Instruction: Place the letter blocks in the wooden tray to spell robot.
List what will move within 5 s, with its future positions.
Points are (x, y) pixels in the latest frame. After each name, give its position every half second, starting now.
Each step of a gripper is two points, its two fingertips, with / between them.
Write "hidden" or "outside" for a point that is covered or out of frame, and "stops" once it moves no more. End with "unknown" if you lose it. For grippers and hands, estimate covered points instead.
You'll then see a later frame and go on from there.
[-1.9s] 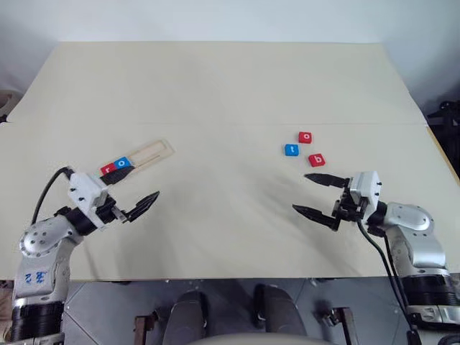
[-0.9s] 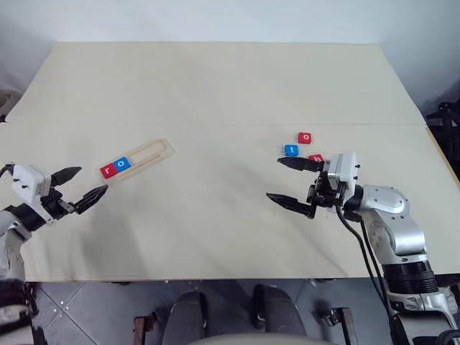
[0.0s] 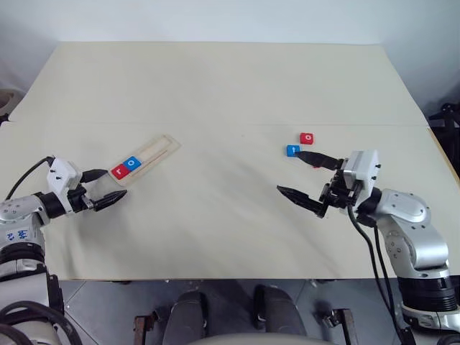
wooden tray: (144, 160) (145, 159) (145, 157) (142, 160) (206, 180) (240, 192) (252, 196) (248, 196) stops
red letter r block: (120, 172) (125, 172) (125, 171) (121, 172) (177, 185) (211, 191) (223, 192) (221, 190) stops
blue letter o block: (132, 163) (135, 163) (135, 162) (134, 162) (195, 180) (229, 189) (241, 193) (238, 192) stops
left gripper: (108, 171)/(127, 190) (114, 169)/(135, 187) (119, 160)/(142, 176) (116, 166)/(137, 180) (179, 172)/(188, 201) (215, 180)/(218, 207) (211, 181)/(216, 209) (182, 178)/(192, 207) (168, 174)/(183, 202) (169, 170)/(187, 199) (175, 169)/(192, 199)
right gripper: (293, 153)/(277, 186) (285, 155)/(268, 188) (282, 157)/(267, 189) (282, 157)/(267, 190) (306, 167)/(289, 197) (334, 189)/(313, 217) (345, 185)/(321, 210) (344, 165)/(318, 185) (338, 152)/(310, 162) (335, 154)/(309, 157) (331, 156)/(309, 158)

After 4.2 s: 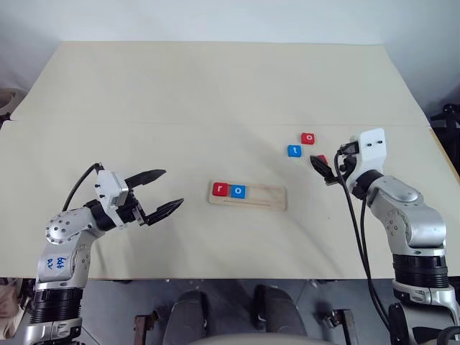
red letter b block: (319, 161) (319, 161) (319, 162) (323, 164) (320, 187) (317, 197) (318, 198) (310, 194) (265, 189) (252, 191) (253, 193)
left gripper: (166, 171)/(184, 198) (172, 170)/(189, 199) (177, 168)/(194, 199) (183, 166)/(199, 198) (195, 169)/(206, 204) (199, 178)/(208, 213) (197, 182)/(206, 217) (192, 179)/(203, 214) stops
right gripper: (338, 152)/(310, 156) (333, 155)/(309, 158) (329, 158)/(309, 159) (329, 162)/(312, 163) (327, 182)/(303, 182) (320, 180)/(303, 200) (315, 182)/(310, 209) (308, 185)/(306, 202) (262, 181)/(260, 196) (250, 180)/(248, 201) (252, 178)/(249, 205)

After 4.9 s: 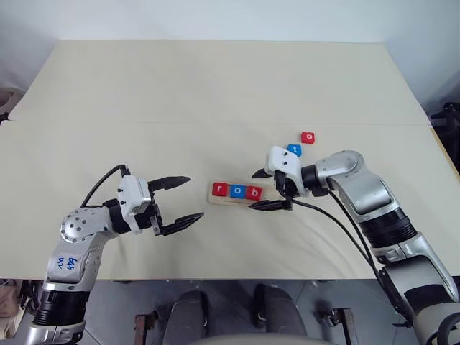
red letter b block: (253, 193) (252, 192) (251, 192) (247, 192) (247, 192) (247, 192) (247, 192) (247, 192) (243, 192) stops
left gripper: (191, 178)/(204, 213) (191, 178)/(204, 212) (191, 177)/(204, 212) (190, 177)/(204, 211) (190, 176)/(203, 210) (187, 173)/(200, 205) (185, 169)/(198, 200) (190, 167)/(205, 198) (192, 166)/(207, 198) (191, 165)/(207, 197) (191, 162)/(207, 194)
right gripper: (252, 177)/(248, 206) (254, 182)/(252, 201) (257, 186)/(255, 195) (255, 189)/(255, 192) (274, 186)/(271, 191) (353, 172)/(336, 188) (367, 179)/(339, 198) (324, 140)/(300, 152) (322, 136)/(295, 144) (316, 134)/(292, 138) (315, 133)/(297, 135)

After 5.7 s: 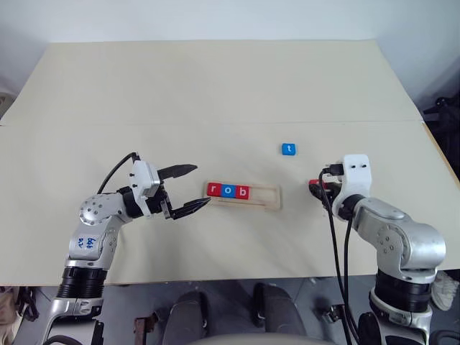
red letter o block: (316, 185) (318, 190) (303, 189) (284, 188) (262, 193) (262, 193) (261, 193) stops
left gripper: (198, 167)/(211, 198) (197, 167)/(210, 198) (197, 173)/(209, 205) (197, 177)/(208, 212) (198, 180)/(208, 216) (196, 181)/(208, 217) (195, 181)/(207, 217) (193, 182)/(206, 217) (193, 180)/(206, 216) (193, 179)/(206, 214) (194, 176)/(206, 210)
right gripper: (326, 185)/(309, 186) (336, 167)/(313, 181) (311, 173)/(300, 192) (289, 177)/(284, 194) (263, 185)/(263, 201) (270, 179)/(267, 198) (276, 173)/(272, 196) (287, 174)/(282, 196) (290, 179)/(286, 193) (293, 183)/(290, 190) (309, 173)/(299, 185)

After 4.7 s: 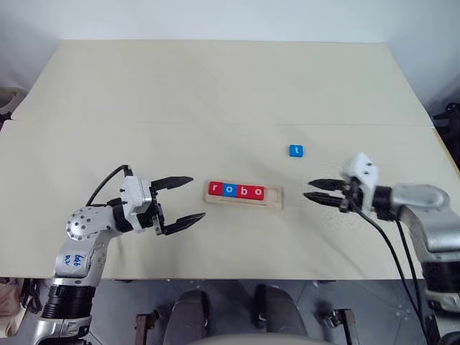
blue letter t block: (293, 150) (293, 150) (293, 150) (292, 150) (290, 149) (309, 162) (310, 187) (308, 191) (307, 189) (282, 188) (269, 192)
left gripper: (193, 178)/(206, 213) (194, 174)/(206, 208) (195, 169)/(207, 203) (195, 167)/(208, 201) (194, 167)/(208, 201) (199, 167)/(213, 201) (202, 167)/(215, 201) (204, 175)/(214, 210) (204, 177)/(213, 213) (204, 176)/(213, 211) (202, 175)/(213, 209)
right gripper: (308, 183)/(303, 194) (309, 166)/(296, 179) (311, 150)/(290, 164) (308, 145)/(285, 156) (300, 149)/(281, 153) (320, 164)/(303, 168) (320, 188)/(296, 195) (315, 179)/(305, 203) (312, 181)/(310, 198) (287, 181)/(286, 195) (272, 183)/(272, 201)

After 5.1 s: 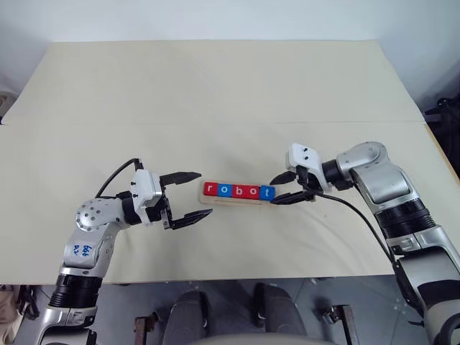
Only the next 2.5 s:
left gripper: (201, 175)/(213, 209) (200, 173)/(212, 208) (199, 172)/(211, 207) (199, 171)/(211, 205) (184, 171)/(198, 204) (161, 172)/(177, 204)
right gripper: (270, 183)/(270, 202) (278, 183)/(278, 204) (276, 189)/(276, 196) (272, 190)/(271, 194) (289, 186)/(285, 199) (318, 181)/(309, 209)

